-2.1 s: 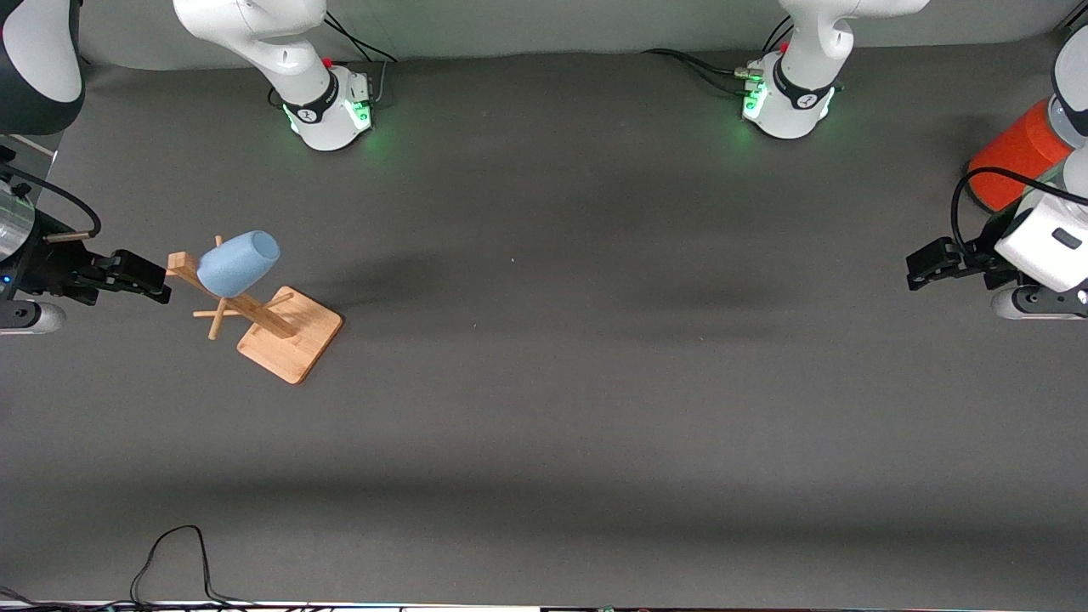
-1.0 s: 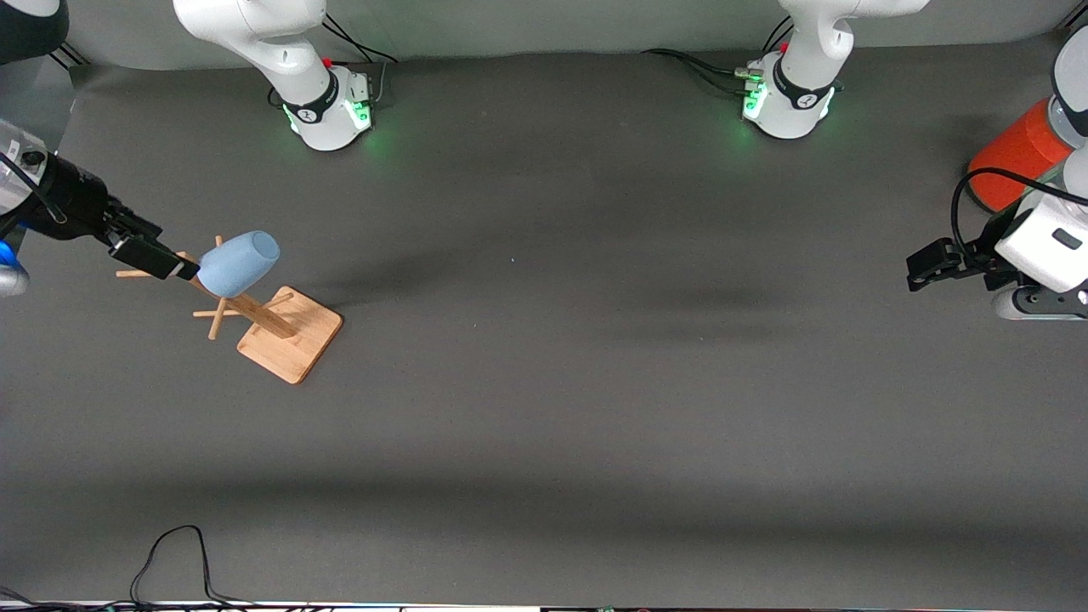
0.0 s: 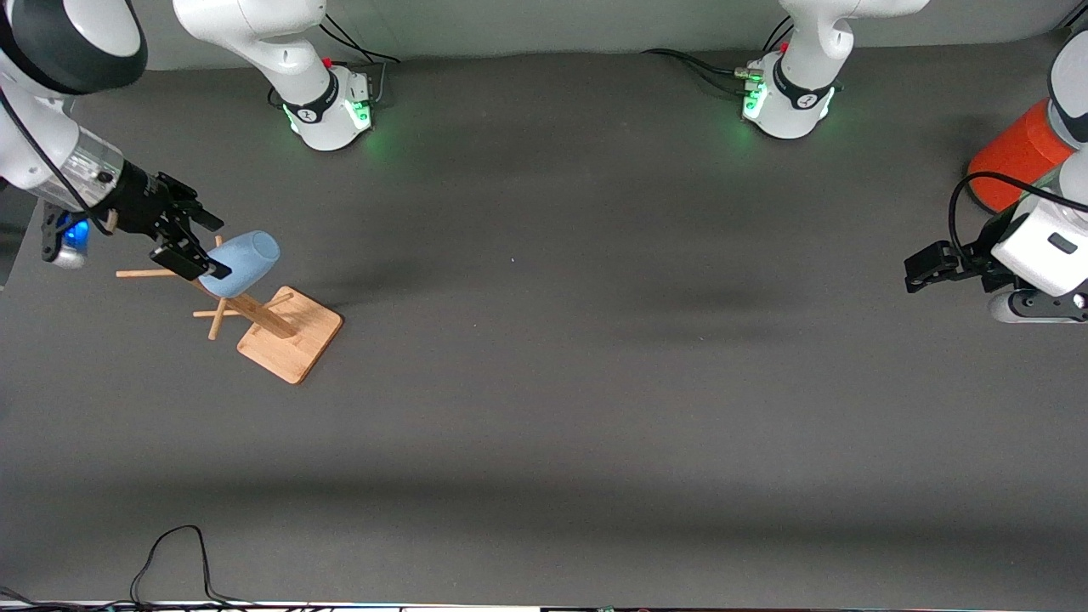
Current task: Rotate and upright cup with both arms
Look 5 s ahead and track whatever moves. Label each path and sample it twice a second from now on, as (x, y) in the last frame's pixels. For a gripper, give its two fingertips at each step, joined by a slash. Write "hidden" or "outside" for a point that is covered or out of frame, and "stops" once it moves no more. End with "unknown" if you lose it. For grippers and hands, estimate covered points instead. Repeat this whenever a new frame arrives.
blue cup: (238, 264) (238, 264) (238, 264) (237, 266) (238, 264) (269, 252) (346, 237) (451, 234) (546, 235) (576, 265) (587, 273)
robot's right gripper: (219, 229)/(226, 273) (245, 244)/(254, 290) (247, 246)/(256, 292) (249, 252)/(256, 289) (246, 248)/(252, 286) (277, 236)/(281, 278) (357, 213)/(366, 254) (475, 219)/(484, 258) (550, 220)/(561, 253) (574, 243)/(584, 273) (583, 244)/(595, 274)

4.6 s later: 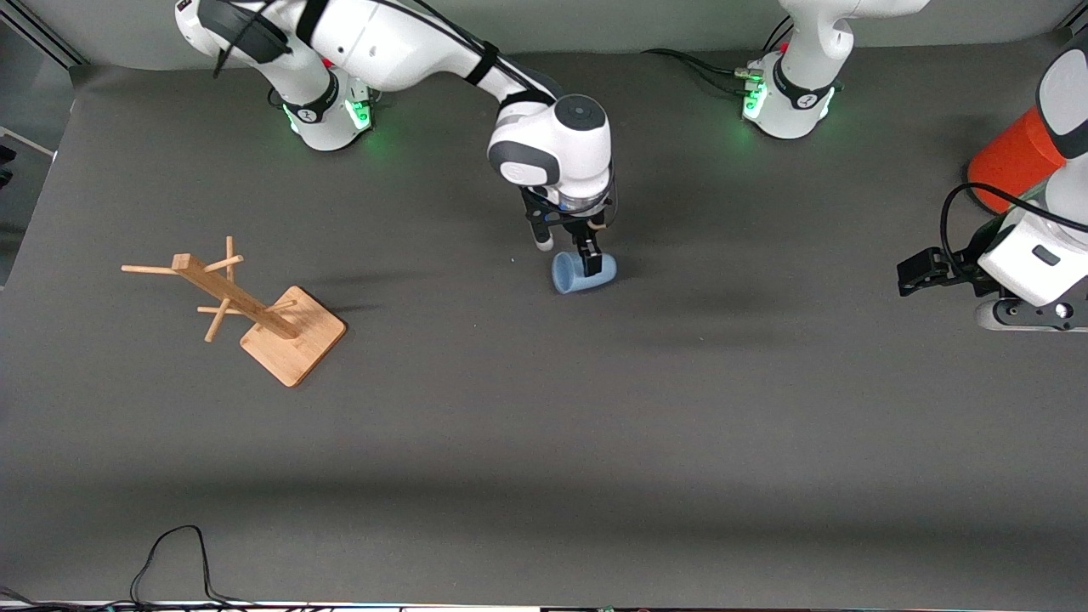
blue cup: (583, 272) (588, 273) (591, 275) (592, 278) (593, 280) (593, 280) hidden hidden (595, 280) (599, 280) (606, 284)
robot's left gripper: (904, 289)/(974, 290) (903, 290)/(973, 291) (901, 292)/(970, 293) (868, 296)/(938, 300) (756, 314)/(822, 317) (649, 344)/(707, 339) (581, 331)/(629, 328) (563, 310)/(603, 312) (573, 290)/(606, 304) (590, 286)/(601, 295) (602, 297)/(605, 300)
robot's right gripper: (578, 244)/(589, 274) (583, 244)/(595, 274) (587, 246)/(600, 281) (561, 242)/(583, 281) (452, 264)/(484, 307) (267, 278)/(311, 313) (123, 271)/(179, 289) (119, 259)/(177, 269) (122, 266)/(180, 273) (127, 277)/(187, 280) (126, 276)/(185, 279)

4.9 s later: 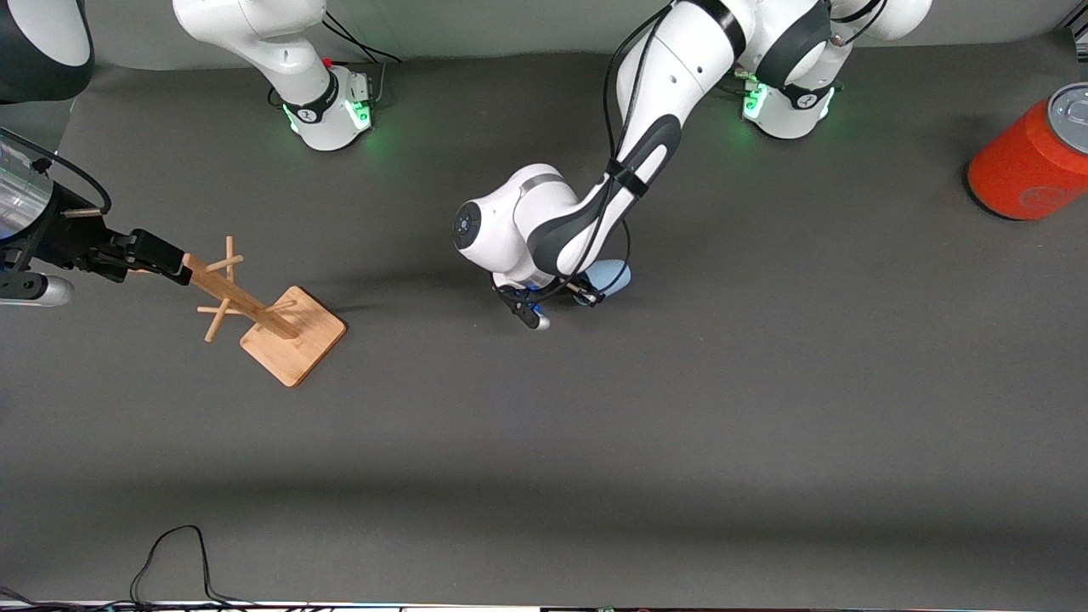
blue cup: (602, 280) (623, 297) (644, 314) (642, 329) (623, 340) (610, 339) (601, 333) (592, 327) (569, 313) (583, 316) (578, 314)
robot's left gripper: (599, 294)/(602, 297) (639, 301)/(643, 303) (684, 318)/(689, 319) (657, 336)/(662, 336) (638, 346)/(642, 346) (619, 340)/(623, 339) (608, 331)/(612, 331) (589, 325)/(623, 321) (571, 309)/(615, 305) (581, 313)/(627, 306) (693, 344)/(748, 335)

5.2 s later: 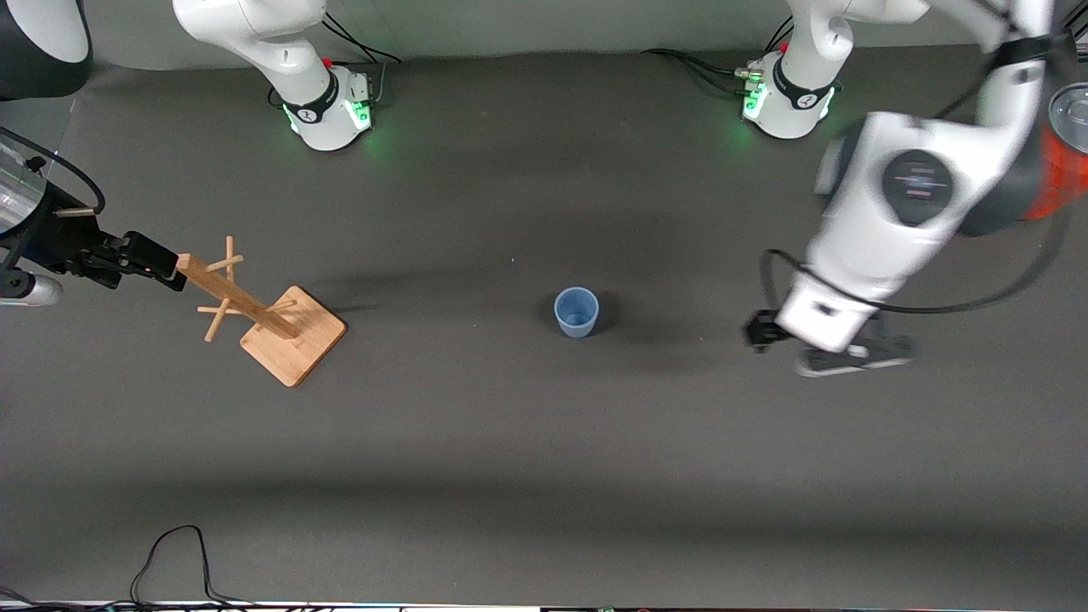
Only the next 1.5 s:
robot's left gripper: (759, 347)/(818, 337) (933, 312)/(1000, 304) (961, 269)/(1032, 261) (951, 267)/(1022, 260)

